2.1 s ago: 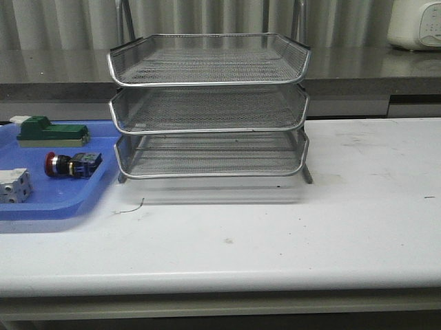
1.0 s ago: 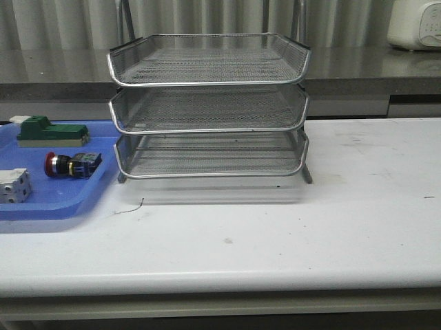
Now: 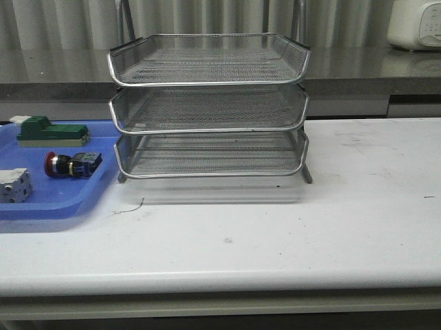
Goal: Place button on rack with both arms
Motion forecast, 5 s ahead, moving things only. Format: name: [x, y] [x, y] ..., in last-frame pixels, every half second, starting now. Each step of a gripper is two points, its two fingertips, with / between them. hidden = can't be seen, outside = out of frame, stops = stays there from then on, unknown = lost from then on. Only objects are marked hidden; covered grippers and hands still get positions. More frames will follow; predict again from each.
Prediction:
silver wire mesh tray: [209, 109] [209, 109] [209, 109] [209, 109] [209, 109] [209, 109] [209, 109] [209, 109] [208, 108] [207, 112] [207, 125]
robot's right gripper: outside outside outside outside outside [332, 112]/[366, 133] [287, 109]/[308, 131] [286, 112]/[300, 127] [290, 115]/[295, 121] [288, 125]/[293, 131] [303, 140]/[308, 146]

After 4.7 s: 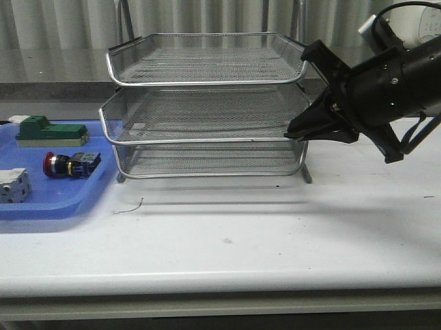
silver wire mesh tray: [207, 115] [208, 131] [209, 145] stops
robot's left gripper: outside outside outside outside outside outside outside outside outside outside [14, 113]/[32, 126]
robot's right gripper: [292, 130]/[297, 136] [313, 152]/[318, 158] [332, 178]/[338, 185] [333, 154]/[363, 184] outside outside outside stops

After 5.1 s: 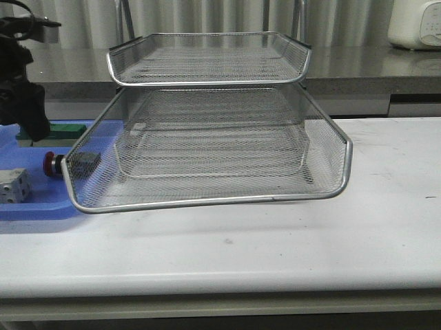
red-capped push button switch: [72, 165] [72, 165] [72, 165] [71, 162] [70, 159] [37, 139] hidden hidden [148, 50] [204, 140] [203, 144]
robot's left gripper: [21, 127]/[39, 139] [53, 151]/[68, 161] [67, 163]/[81, 174] [69, 168]/[80, 176] [73, 157]/[81, 163] [49, 148]/[58, 152] outside/[0, 50] outside [184, 62]/[196, 66] [212, 137]/[224, 147] [203, 141]/[221, 156]

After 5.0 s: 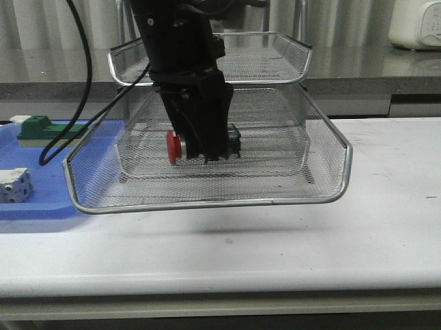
red-capped push button switch: [203, 144] [203, 144] [203, 144] [203, 144] [203, 144] [203, 144] [203, 144] [203, 144] [203, 144] [203, 143] [203, 133]
silver wire mesh tray: [208, 149] [208, 149] [208, 149] [208, 149] [208, 149] [208, 149] [208, 149] [208, 149] [208, 149] [208, 148] [207, 138]
robot's left gripper: [202, 141]/[221, 156] [197, 86]/[213, 93] [60, 102]/[60, 103] outside outside outside stops
robot's right gripper: outside outside outside outside outside outside outside [277, 99]/[277, 99] [179, 256]/[179, 256] [194, 242]/[194, 242] [201, 204]/[201, 204]

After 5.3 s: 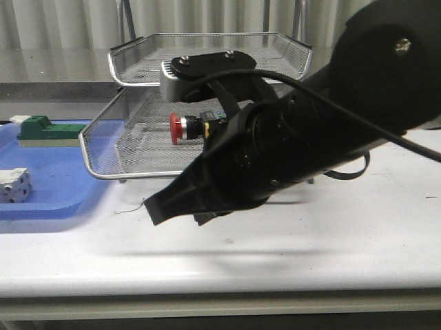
red-capped push button switch: [203, 126] [203, 116] [204, 110] [205, 104] stops
silver wire mesh tray: [207, 131] [207, 121] [208, 116] [209, 111] stops
robot's right gripper: [192, 202]/[192, 202] [177, 175]/[177, 175] [197, 137]/[197, 137] [186, 120]/[186, 120] outside outside outside stops

